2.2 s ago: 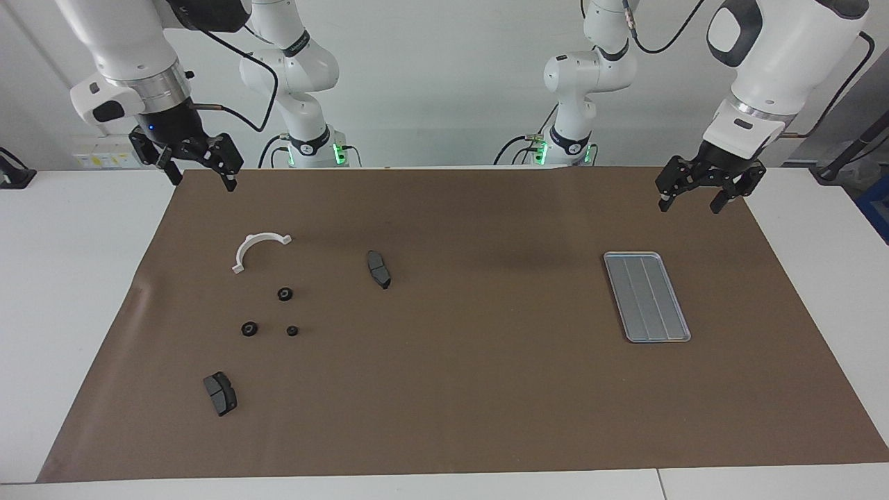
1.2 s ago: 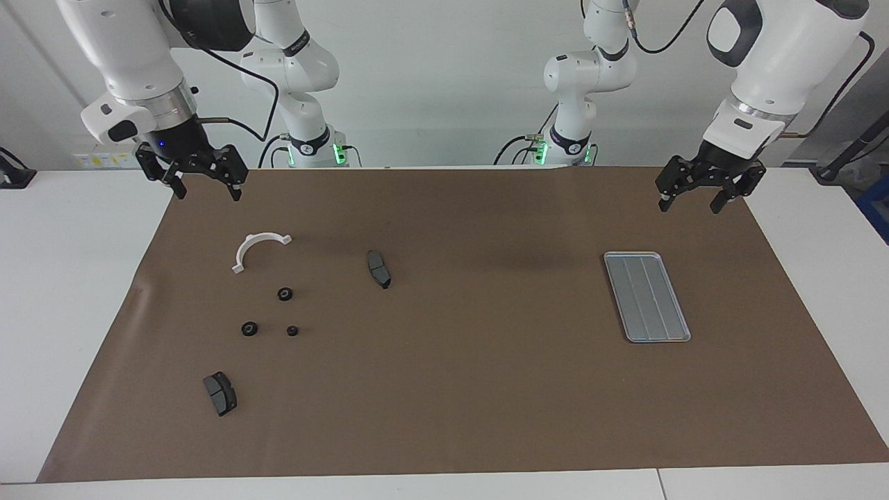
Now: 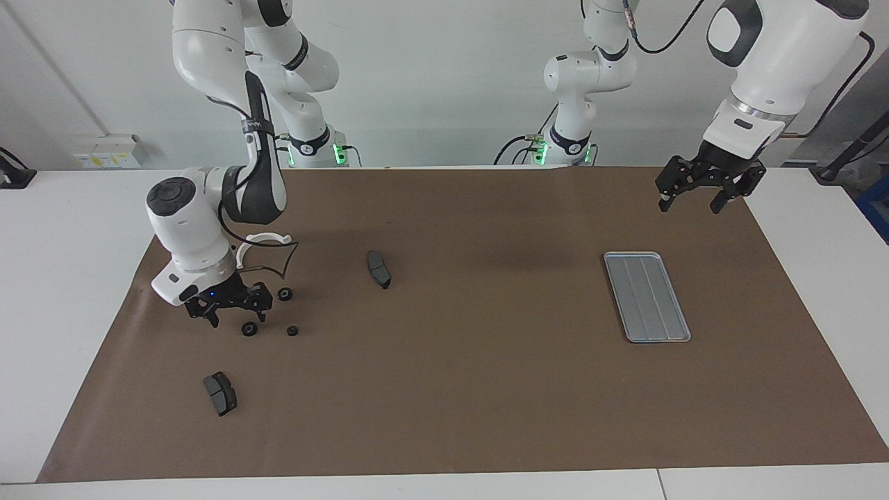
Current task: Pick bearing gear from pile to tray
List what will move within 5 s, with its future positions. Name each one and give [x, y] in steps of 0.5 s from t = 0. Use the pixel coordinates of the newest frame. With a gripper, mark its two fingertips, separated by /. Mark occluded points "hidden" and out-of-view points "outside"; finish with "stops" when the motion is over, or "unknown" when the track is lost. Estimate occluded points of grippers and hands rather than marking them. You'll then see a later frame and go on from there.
black bearing gear: [250, 329] [250, 329] [250, 329] [250, 329] [250, 329] [250, 329] [250, 327] [297, 309] [389, 291] [452, 284] [463, 286]
robot's left gripper: [667, 206]/[715, 207] [667, 206]/[715, 207] [667, 206]/[715, 207] [667, 206]/[715, 207] [667, 207]/[715, 208] [648, 206]/[697, 208] [620, 207]/[668, 208] [576, 218]/[622, 218] [559, 236]/[603, 236] [545, 250]/[587, 249] [540, 268]/[580, 264]
robot's right gripper: [218, 325]/[261, 320] [223, 328]/[265, 322] [229, 328]/[260, 323] [234, 329]/[261, 324] [236, 328]/[260, 324] [241, 328]/[256, 326] [237, 324]/[252, 323] [297, 302]/[312, 303] [388, 286]/[403, 287] [450, 281]/[463, 282] [452, 283]/[474, 285]

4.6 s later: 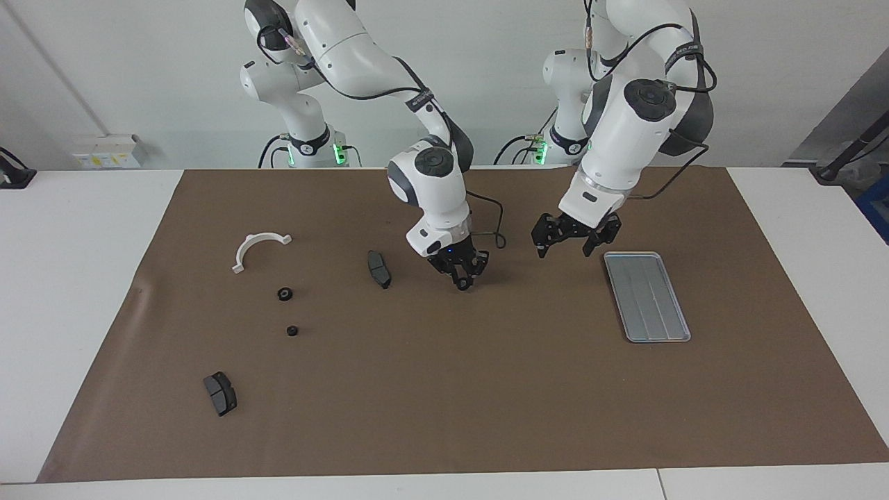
robot's left gripper: [544, 254]/[586, 253] [532, 271]/[571, 266] [493, 297]/[531, 288] [468, 299]/[507, 292] [457, 300]/[492, 294] [452, 295]/[482, 291] [446, 288]/[473, 285] stops
robot's right gripper: [456, 283]/[470, 283] [448, 281]/[477, 283] [387, 277]/[427, 282] [299, 296]/[342, 295] [265, 299]/[305, 287] [265, 296]/[302, 282] [272, 296]/[299, 285] [273, 297]/[297, 288] [275, 296]/[295, 288] [279, 295]/[292, 290] [273, 287]/[287, 283]

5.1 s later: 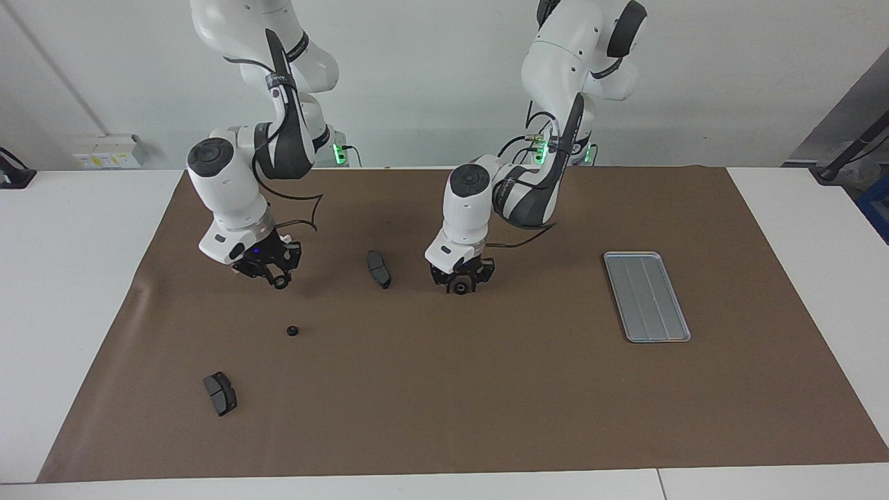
black bearing gear: [461, 289] [461, 289] [461, 289] [461, 289] [463, 289] [587, 310] [636, 304] stops
black bearing gear: [281, 282] [285, 281] [313, 276] [311, 276] [312, 276] [405, 266] [440, 269] [448, 281] stops
robot's left gripper: [448, 291]/[472, 290] [450, 293]/[473, 291] [452, 292]/[466, 292] [455, 292]/[469, 292] [492, 308]/[506, 305] [588, 313]/[603, 313] [641, 307]/[656, 308] [640, 304]/[657, 305] [633, 303]/[673, 305] [629, 306]/[671, 308] [553, 309]/[593, 304]
robot's right gripper: [273, 283]/[287, 279] [293, 278]/[308, 276] [304, 276]/[318, 274] [304, 276]/[318, 274] [322, 273]/[336, 272] [400, 264]/[414, 265] [437, 267]/[451, 268] [442, 279]/[457, 280] [411, 284]/[448, 288] [312, 304]/[354, 304] [270, 319]/[313, 313]

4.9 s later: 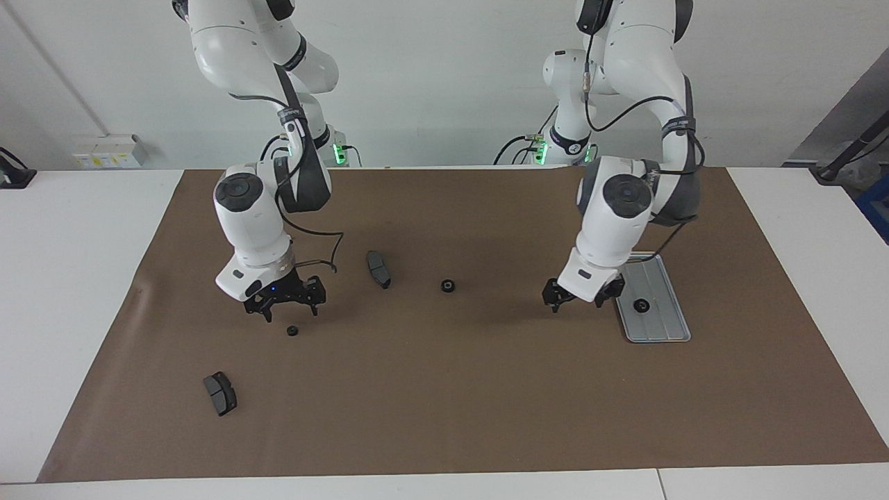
black bearing gear: [447, 286] [447, 286] [447, 286] [447, 286] [447, 286] [447, 286] [447, 286] [447, 286] [447, 286] [449, 288] [474, 303]
small black bearing gear: [292, 331] [292, 331] [292, 331] [292, 331] [292, 331] [290, 331] [285, 326] [283, 320] [284, 318] [284, 317] [291, 311]
robot's left gripper: [569, 309]/[609, 305] [522, 305]/[561, 296] [466, 298]/[504, 288] [440, 294]/[476, 287] [436, 290]/[467, 285] [435, 291]/[462, 287] [436, 293]/[460, 289] [440, 293]/[458, 290] [442, 293]/[455, 291] [457, 304]/[470, 301] [542, 327]/[555, 323]
robot's right gripper: [272, 318]/[315, 313] [279, 325]/[306, 320] [282, 326]/[305, 322] [280, 331]/[302, 326] [281, 331]/[301, 327] [286, 330]/[297, 328] [277, 321]/[288, 320] [277, 317]/[288, 316] [279, 316]/[289, 315] [279, 311]/[290, 310] [346, 294]/[356, 294]

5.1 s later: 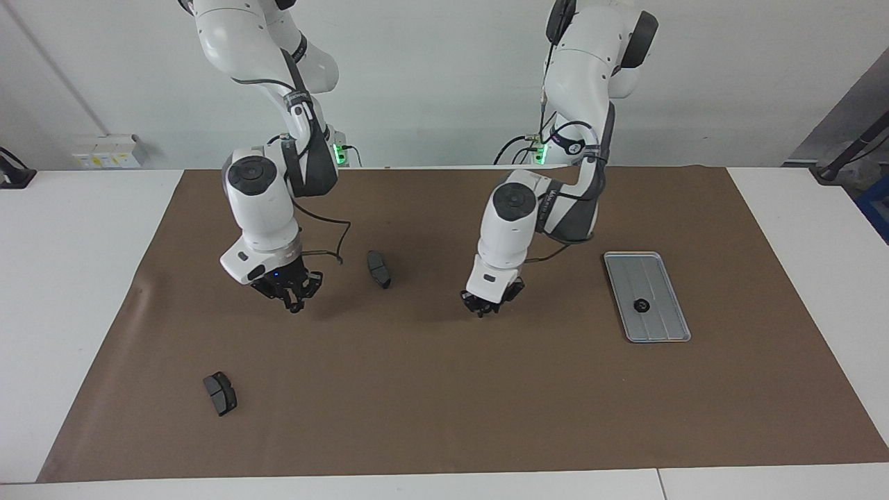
black bearing gear: [482, 308] [631, 306] [656, 287] [655, 281] stops
small black bearing gear: [294, 308] [420, 281] [447, 286] stops
robot's left gripper: [569, 327]/[583, 323] [637, 311]/[651, 311] [655, 293]/[669, 295] [648, 283]/[661, 286] [638, 280]/[674, 288] [572, 295]/[609, 292] [496, 299]/[529, 291] [458, 298]/[488, 290] [447, 297]/[476, 290] [439, 294]/[466, 288] [444, 296]/[462, 291]
robot's right gripper: [368, 287]/[378, 288] [421, 279]/[430, 280] [444, 285]/[453, 286] [430, 285]/[461, 291] [343, 293]/[385, 300] [281, 287]/[326, 296] [256, 261]/[302, 269] [208, 227]/[256, 234] [164, 177]/[214, 183] [175, 176]/[224, 180] [180, 174]/[229, 178]

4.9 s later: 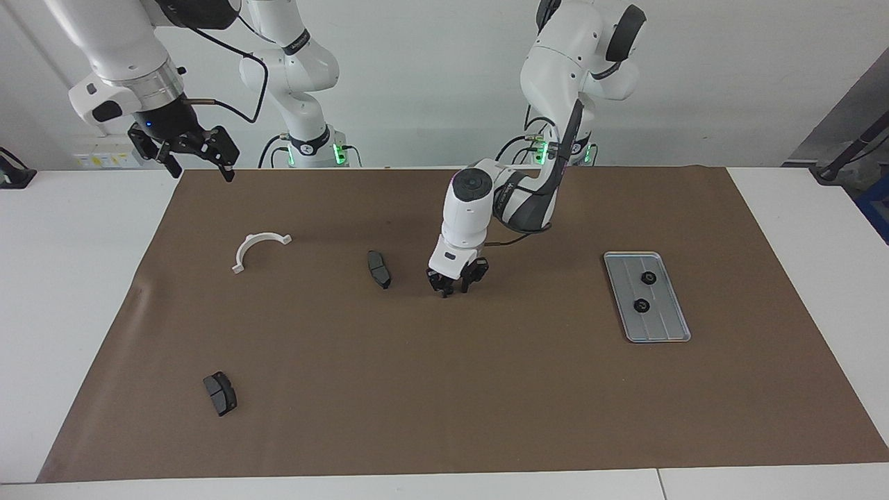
small black bearing gear: [449, 290] [449, 290] [449, 290] [449, 290] [455, 294] [486, 311] [570, 321] [613, 321] [639, 299] [622, 275] [621, 271]
robot's left gripper: [444, 295]/[463, 291] [439, 296]/[458, 292] [440, 296]/[456, 293] [444, 296]/[453, 294] [445, 297]/[454, 295] [492, 317]/[502, 314] [580, 327]/[590, 325] [638, 315]/[647, 315] [648, 293]/[657, 294] [625, 279]/[634, 280] [621, 276]/[630, 278]

